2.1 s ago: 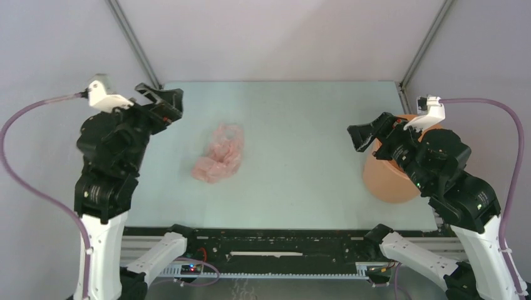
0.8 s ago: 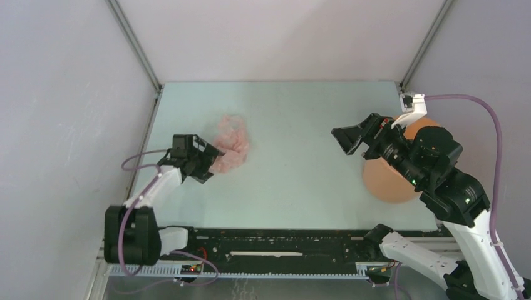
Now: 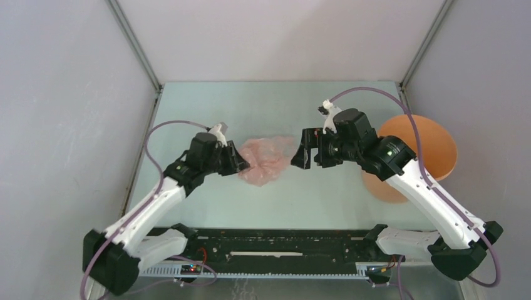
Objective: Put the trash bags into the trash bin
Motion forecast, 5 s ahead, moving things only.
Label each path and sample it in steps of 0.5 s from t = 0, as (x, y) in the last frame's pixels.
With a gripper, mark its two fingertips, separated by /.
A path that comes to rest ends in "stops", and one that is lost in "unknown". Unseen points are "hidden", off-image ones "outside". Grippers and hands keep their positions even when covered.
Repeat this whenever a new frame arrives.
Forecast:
pink plastic trash bag: (266, 159) (276, 163) (290, 163) (294, 166) (301, 173) (308, 180) (289, 158) (278, 167) (280, 181) (285, 187) (286, 189)
robot's left gripper: (244, 166)/(248, 165) (254, 167)/(258, 167) (263, 163)/(266, 163) (260, 162)/(264, 163) (235, 165)/(252, 162) (258, 160)/(270, 153) (258, 145)/(268, 139) (236, 169)/(251, 158) (240, 181)/(256, 173) (255, 179)/(276, 183) (284, 193)/(306, 208)
robot's right gripper: (293, 161)/(315, 158) (311, 152)/(329, 155) (321, 152)/(338, 155) (325, 154)/(325, 154) (326, 146)/(326, 146) (301, 166)/(301, 166) (304, 127)/(304, 127) (275, 172)/(282, 171) (269, 186)/(283, 185) (289, 169)/(300, 172) (331, 156)/(344, 165)

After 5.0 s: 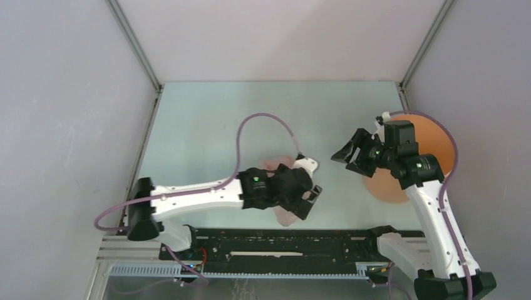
pink plastic trash bag: (286, 189) (285, 186) (275, 164) (278, 175) (281, 162) (284, 151) (284, 154) (278, 174) (275, 183) (273, 180) (272, 162)
robot's left gripper: (286, 193)/(308, 208) (281, 185)/(282, 185) (271, 158)/(271, 158) (282, 159)/(282, 159) (287, 148)/(287, 148) (290, 140)/(290, 140) (272, 147)/(272, 147) (253, 172)/(253, 172) (251, 177)/(251, 177) (254, 170)/(254, 170) (248, 168)/(248, 168)
robot's right gripper: (332, 158)/(346, 166) (331, 171)/(346, 176) (300, 167)/(314, 169) (292, 169)/(303, 170) (292, 162)/(304, 170) (294, 159)/(307, 173) (311, 153)/(311, 153) (314, 187)/(314, 187) (298, 188)/(314, 186) (287, 202)/(307, 196) (303, 190)/(303, 190)

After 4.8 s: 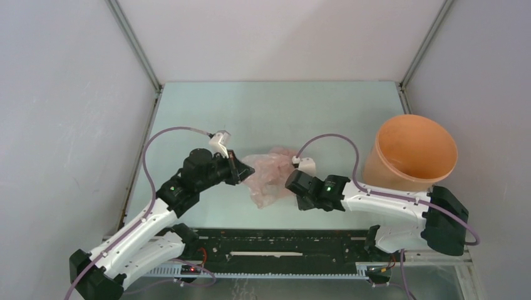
pink plastic trash bag: (271, 177) (272, 132) (271, 102) (269, 150) (252, 116) (264, 134) (258, 72) (264, 111) (271, 53) (260, 120) (267, 76)
robot's left gripper: (253, 169)/(253, 169) (244, 125)/(244, 125) (230, 117)/(230, 117) (242, 146)/(242, 146) (203, 92)/(203, 92) (242, 155)/(242, 155) (214, 32)/(214, 32) (244, 171)/(244, 171) (237, 24)/(237, 24) (244, 151)/(244, 151) (231, 40)/(231, 40)
robot's right gripper: (301, 201)/(302, 201) (306, 136)/(306, 136) (316, 124)/(316, 124) (297, 163)/(297, 163) (342, 103)/(342, 103) (293, 173)/(293, 173) (319, 78)/(319, 78) (298, 170)/(298, 170) (311, 66)/(311, 66) (298, 148)/(298, 148) (314, 72)/(314, 72)

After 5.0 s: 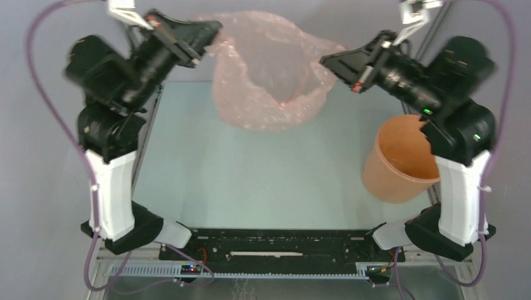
pink plastic trash bag: (268, 72) (275, 96) (276, 118) (275, 60) (271, 118) (274, 145) (274, 151) (270, 153) (264, 155) (263, 162) (279, 163)
robot's left gripper: (220, 23)/(220, 23) (245, 149)/(245, 149) (242, 57)/(242, 57) (226, 104)/(226, 104) (240, 133)/(240, 133) (240, 119)/(240, 119) (238, 124)/(238, 124) (239, 134)/(244, 133) (213, 148)/(235, 139) (215, 172)/(235, 161) (237, 170)/(257, 163)
robot's right gripper: (323, 59)/(323, 59) (302, 156)/(302, 156) (302, 76)/(302, 76) (314, 122)/(314, 122) (308, 155)/(308, 155) (307, 146)/(308, 146) (311, 146)/(315, 147) (313, 146)/(313, 146) (301, 138)/(301, 138) (302, 137)/(302, 137) (314, 125)/(314, 125)

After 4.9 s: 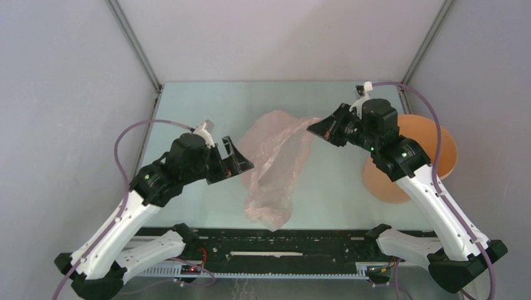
pink plastic trash bag: (275, 163) (299, 163) (300, 156) (295, 148) (295, 152) (295, 153) (297, 151) (281, 152) (230, 152) (217, 155) (215, 155)
orange trash bin: (410, 157) (410, 157) (410, 157) (410, 157) (410, 157) (410, 157) (410, 157) (410, 157) (410, 157) (410, 157) (397, 155)
robot's left gripper: (233, 172)/(253, 165) (264, 160)/(283, 153) (278, 117)/(298, 109) (243, 152)/(263, 148) (248, 173)/(269, 165) (245, 187)/(262, 177) (268, 184)/(275, 180) (246, 149)/(246, 149) (207, 133)/(207, 133) (202, 129)/(202, 129) (205, 127)/(205, 127)
robot's right gripper: (310, 127)/(310, 127) (329, 131)/(329, 131) (334, 138)/(334, 138) (330, 137)/(330, 137) (329, 136)/(329, 136) (328, 136)/(328, 136) (329, 137)/(329, 137) (330, 145)/(342, 152) (354, 135)/(373, 142) (379, 139)/(396, 147) (361, 149)/(365, 149)

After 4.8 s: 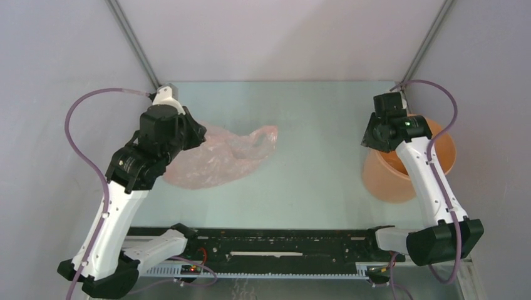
pink plastic trash bag: (216, 157) (215, 151) (204, 149) (186, 152) (179, 163) (184, 173) (255, 107) (297, 87) (295, 103) (290, 117) (305, 119)
orange trash bin: (410, 157) (369, 151) (316, 142) (298, 139) stops
robot's left gripper: (204, 128)/(204, 128) (200, 122)/(200, 122) (180, 126)/(180, 126) (167, 117)/(167, 117) (173, 120)/(173, 120) (177, 131)/(177, 131) (228, 70)/(228, 70) (284, 62)/(284, 62) (265, 78)/(265, 78) (276, 76)/(276, 76) (320, 63)/(320, 63)
robot's right gripper: (366, 145)/(375, 148) (331, 153)/(331, 153) (281, 148)/(281, 148) (264, 138)/(281, 130) (254, 111)/(265, 110) (229, 128)/(237, 130) (311, 75)/(311, 75) (335, 94)/(335, 94) (311, 106)/(311, 106) (343, 116)/(343, 116) (358, 114)/(358, 114)

